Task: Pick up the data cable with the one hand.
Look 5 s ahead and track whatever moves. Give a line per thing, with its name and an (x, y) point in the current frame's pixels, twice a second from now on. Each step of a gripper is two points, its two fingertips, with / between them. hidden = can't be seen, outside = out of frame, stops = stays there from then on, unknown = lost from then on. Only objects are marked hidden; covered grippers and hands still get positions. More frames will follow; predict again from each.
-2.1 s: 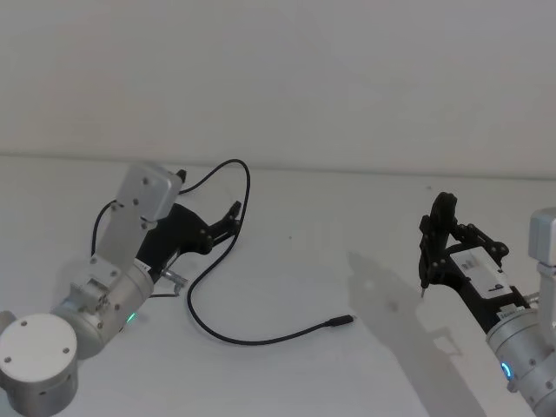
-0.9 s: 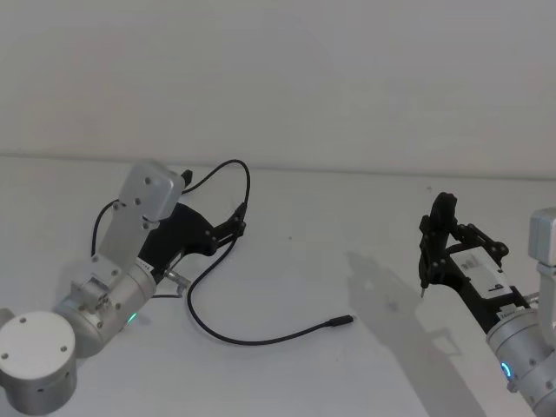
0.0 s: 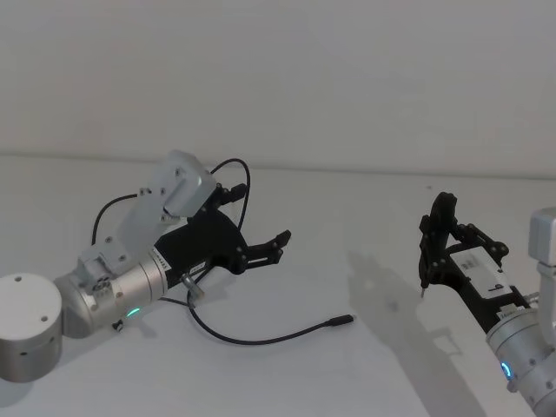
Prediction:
left gripper: (244, 186)/(289, 232) (247, 200)/(285, 252) (251, 226)/(278, 284) (261, 250)/(284, 308) (273, 264)/(295, 321) (278, 271)/(300, 326) (282, 277)/(304, 331) (284, 282)/(306, 334) (284, 286)/(305, 335) (285, 290)/(304, 333) (286, 292)/(303, 331)

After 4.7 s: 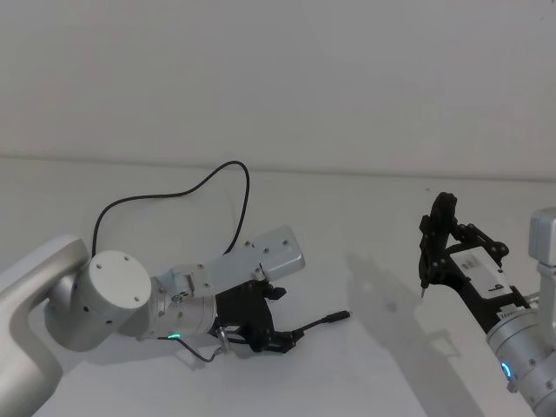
black data cable: (218, 255) (217, 255) (215, 254) (213, 252) (212, 251) (211, 249) (210, 247) (209, 244) (212, 238) (214, 235) (216, 234)
black test pen: (435, 239) (435, 239) (435, 239) (435, 239) (435, 239) (435, 239) (435, 239) (435, 234) (436, 215) (428, 201) (417, 194)
left gripper: (286, 291)/(303, 332) (287, 293)/(302, 330) (287, 296)/(301, 327) (288, 299)/(299, 325) (288, 302)/(297, 323) (288, 305)/(294, 319) (287, 308)/(291, 316) (286, 302)/(290, 309) (292, 282)/(296, 289) (296, 271)/(300, 278) (297, 266)/(302, 274)
right gripper: (425, 218)/(447, 216) (425, 218)/(447, 216) (425, 218)/(447, 216) (425, 218)/(447, 216) (425, 218)/(447, 216) (425, 218)/(447, 216) (425, 218)/(447, 216) (425, 213)/(448, 212) (427, 192)/(449, 193) (422, 178)/(443, 180) (411, 171)/(432, 174)

